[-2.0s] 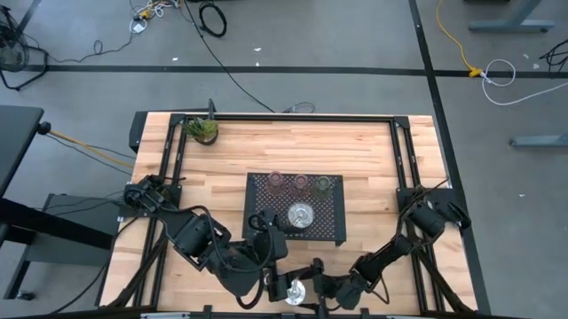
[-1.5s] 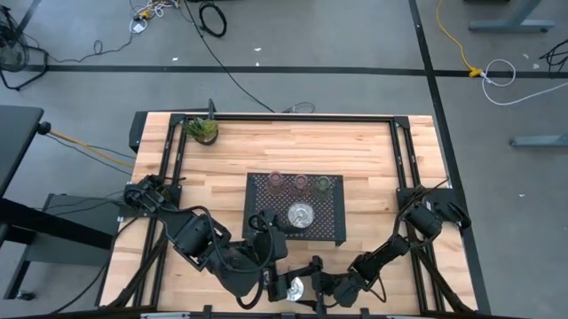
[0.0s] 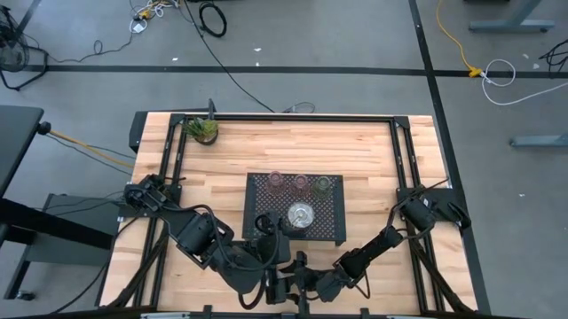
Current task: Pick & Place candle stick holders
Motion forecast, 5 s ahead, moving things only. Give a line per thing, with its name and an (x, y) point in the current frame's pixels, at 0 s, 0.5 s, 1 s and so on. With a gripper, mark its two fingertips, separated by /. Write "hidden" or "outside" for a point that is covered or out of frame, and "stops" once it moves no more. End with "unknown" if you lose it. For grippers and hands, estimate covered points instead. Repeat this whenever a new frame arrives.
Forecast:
silver candle holder: hidden hidden (294, 286) (306, 275) (325, 255) (340, 237) (333, 220) (328, 216) (328, 214) stops
robot's left gripper: (306, 236)/(311, 272) (306, 236)/(311, 272) (306, 236)/(311, 272) (305, 235)/(310, 272) (304, 236)/(310, 272) (304, 236)/(310, 272) (305, 235)/(311, 271) (306, 233)/(311, 269) (306, 233)/(311, 269) (306, 232)/(311, 268) (293, 219)/(302, 253)
robot's right gripper: (277, 294)/(277, 274) (284, 300)/(284, 280) (292, 298)/(292, 277) (305, 296)/(304, 274) (331, 275)/(334, 252) (339, 250)/(346, 230) (331, 233)/(341, 215) (325, 229)/(335, 213) (324, 226)/(335, 210) (325, 229)/(336, 211) (330, 225)/(342, 202)

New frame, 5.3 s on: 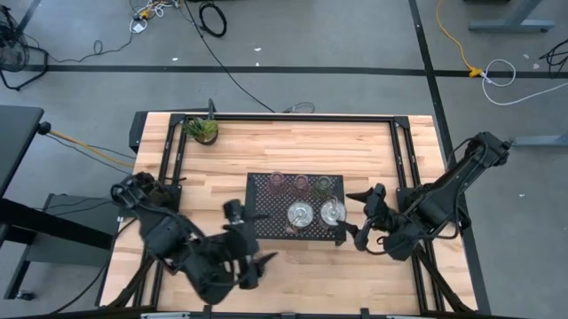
silver candle holder: hidden (254, 269) (254, 269) (254, 269) (254, 269) (254, 269) (255, 269) (257, 270) (266, 272) (276, 275) (282, 277)
robot's left gripper: (270, 219)/(278, 253) (224, 238)/(236, 269) (218, 250)/(224, 274) (226, 238)/(233, 259) (233, 238)/(240, 258) (236, 242)/(242, 263) (236, 247)/(242, 268) (242, 256)/(244, 279) (253, 260)/(254, 284) (271, 265)/(273, 290) (283, 260)/(286, 285)
robot's right gripper: (335, 220)/(346, 196) (344, 212)/(353, 189) (350, 206)/(355, 182) (350, 205)/(355, 183) (350, 206)/(355, 183) stops

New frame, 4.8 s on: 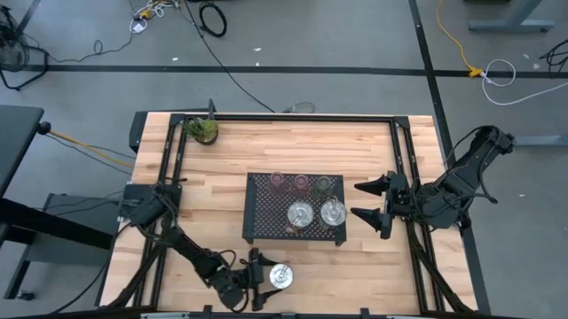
silver candle holder: (281, 276) (283, 277) (285, 278) (290, 281) (290, 278) (277, 256) (272, 226) (271, 208) stops
robot's left gripper: (280, 264)/(283, 289) (285, 259)/(289, 283) (284, 264)/(287, 286) (288, 275)/(291, 298) (296, 273)/(302, 298) (264, 238)/(276, 262) (262, 213)/(276, 232) (261, 204)/(278, 220) (261, 204)/(278, 220) (264, 204)/(281, 218) (266, 203)/(283, 217)
robot's right gripper: (350, 209)/(355, 187) (350, 211)/(354, 189) (350, 211)/(354, 189) (350, 211)/(354, 189) (350, 213)/(354, 190) (350, 213)/(354, 190) (350, 214)/(354, 189) (352, 224)/(352, 197) stops

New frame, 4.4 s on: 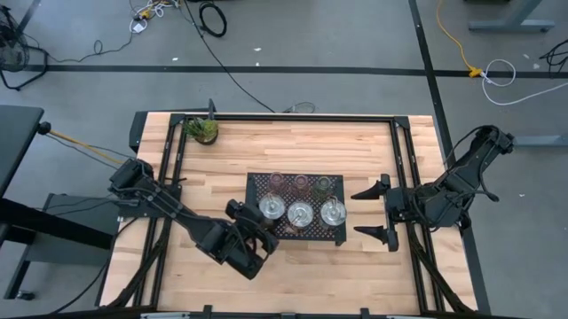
robot's left gripper: (263, 204)/(280, 219) (266, 203)/(283, 217) (266, 205)/(284, 220) (265, 204)/(284, 220) (265, 203)/(284, 219) (265, 203)/(284, 219) (265, 202)/(284, 219) (262, 199)/(281, 216) (256, 183)/(273, 205) (209, 159)/(222, 185) (217, 186)/(218, 209)
robot's right gripper: (353, 228)/(351, 199) (353, 228)/(351, 198) (353, 228)/(351, 198) (353, 228)/(351, 198) (353, 228)/(351, 198) (353, 228)/(351, 198) (353, 228)/(351, 198) (353, 228)/(351, 198) (350, 209)/(354, 181) (391, 171)/(391, 148) (374, 180)/(372, 163)

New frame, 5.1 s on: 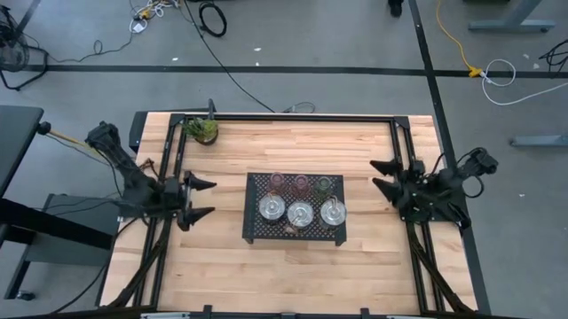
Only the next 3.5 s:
robot's left gripper: (217, 186)/(216, 209) (219, 176)/(219, 196) (222, 171)/(222, 189) (221, 167)/(225, 188) (226, 182)/(223, 205) stops
robot's right gripper: (372, 179)/(370, 163) (363, 170)/(365, 157) (351, 186)/(354, 167) (349, 186)/(355, 164) (352, 205)/(349, 182) stops

